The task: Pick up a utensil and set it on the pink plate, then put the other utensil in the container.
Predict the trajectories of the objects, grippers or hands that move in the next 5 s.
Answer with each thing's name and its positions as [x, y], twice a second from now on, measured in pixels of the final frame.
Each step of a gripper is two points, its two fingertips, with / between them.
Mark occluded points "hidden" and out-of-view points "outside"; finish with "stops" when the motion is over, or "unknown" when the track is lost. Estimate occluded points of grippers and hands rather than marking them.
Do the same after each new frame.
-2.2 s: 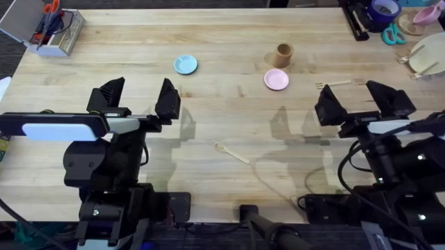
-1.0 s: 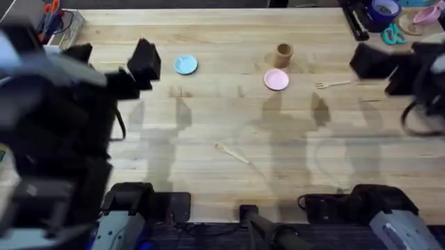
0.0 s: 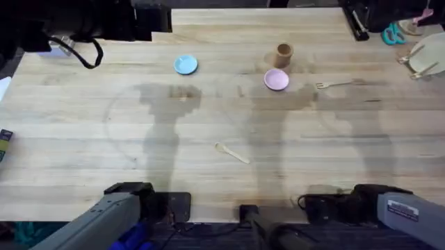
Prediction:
robot's right gripper: [371, 20]/[420, 19] [373, 26]/[426, 11] [368, 45]/[402, 13] [367, 50]/[382, 11] [367, 64]/[376, 26] [353, 73]/[358, 42] [343, 83]/[342, 55] [335, 92]/[332, 68] [332, 96]/[328, 73] [331, 93]/[328, 75] [331, 90]/[330, 85]

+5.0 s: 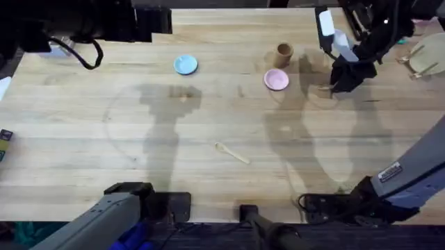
wooden fork: [334, 87] [334, 90] [331, 80] [317, 69] [286, 67] [284, 67] [282, 73] [281, 76] stops
robot's right gripper: [331, 90]/[330, 85] [329, 87]/[329, 87] [336, 72]/[336, 72] [306, 69]/[306, 69] [282, 66]/[282, 66] [279, 66]/[279, 66] [277, 72]/[277, 72] [276, 77]/[276, 77] [274, 77]/[274, 77] [277, 90]/[272, 65] [281, 96]/[274, 72]

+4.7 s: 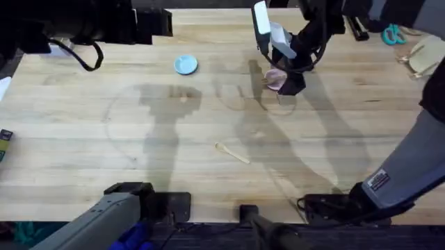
robot's right gripper: [277, 90]/[272, 65] [283, 91]/[276, 66] [292, 73]/[284, 39] [280, 66]/[279, 25] [269, 67]/[281, 25] [263, 97]/[278, 60] [243, 148]/[253, 112] [232, 167]/[245, 132] [229, 172]/[242, 140] [228, 166]/[243, 138] [233, 168]/[251, 143]

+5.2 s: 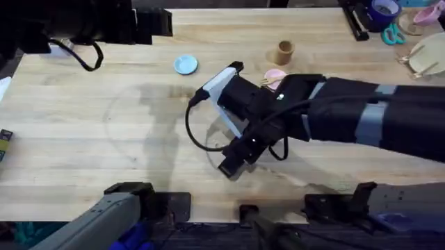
wooden spoon: [232, 153] [232, 153] [232, 153] [232, 153] hidden hidden hidden hidden [224, 114] [246, 57] [276, 39]
robot's left gripper: [115, 24]/[159, 26] [115, 24]/[159, 26] [115, 24]/[159, 26] [115, 24]/[159, 26] [115, 24]/[159, 26] [115, 25]/[159, 27] [116, 26]/[159, 28] [116, 26]/[159, 28] [117, 30]/[160, 32] [114, 25]/[158, 27] [120, 0]/[163, 4]
robot's right gripper: [230, 165]/[251, 142] [230, 167]/[251, 143] [226, 167]/[247, 142] [223, 166]/[244, 141] [222, 170]/[242, 145] [224, 169]/[238, 152] [230, 161]/[232, 158] [231, 159]/[231, 159] [226, 117]/[226, 117] [248, 61]/[248, 61] [277, 43]/[277, 43]

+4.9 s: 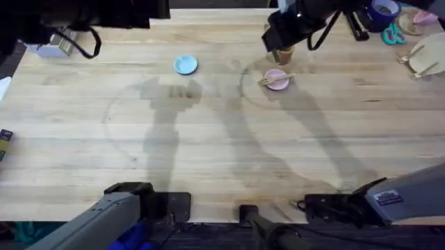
wooden spoon: [272, 42] [294, 26] [298, 17] [302, 8] [304, 2] [299, 7] [295, 13] [293, 18] [289, 27] [288, 33] [286, 36]
robot's left gripper: [111, 4]/[156, 7] outside/[206, 4] outside/[227, 24] [221, 12]/[229, 34] stops
robot's right gripper: [272, 46]/[272, 46] [294, 28]/[294, 28] [322, 8]/[322, 8] outside outside [301, 4]/[301, 3] [297, 13]/[297, 13] [295, 19]/[295, 18] [291, 29]/[291, 29] [290, 33]/[290, 33] [288, 38]/[288, 38]

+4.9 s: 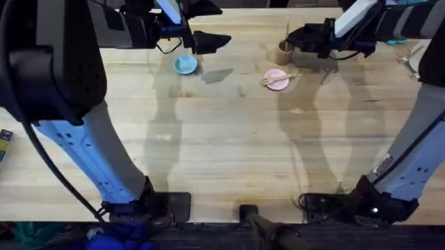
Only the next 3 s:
wooden spoon: [286, 36] [286, 37] [284, 45] [282, 50] stops
robot's left gripper: [221, 12]/[229, 34] [221, 12]/[229, 34] [221, 12]/[229, 34] [221, 12]/[229, 34] [211, 2]/[222, 18] outside/[208, 9] [143, 1]/[181, 15]
robot's right gripper: [289, 37]/[289, 37] [288, 39]/[288, 39] [287, 49]/[290, 31] [286, 49]/[289, 30] [290, 44]/[294, 25] [306, 31]/[313, 10] [321, 27]/[335, 15]

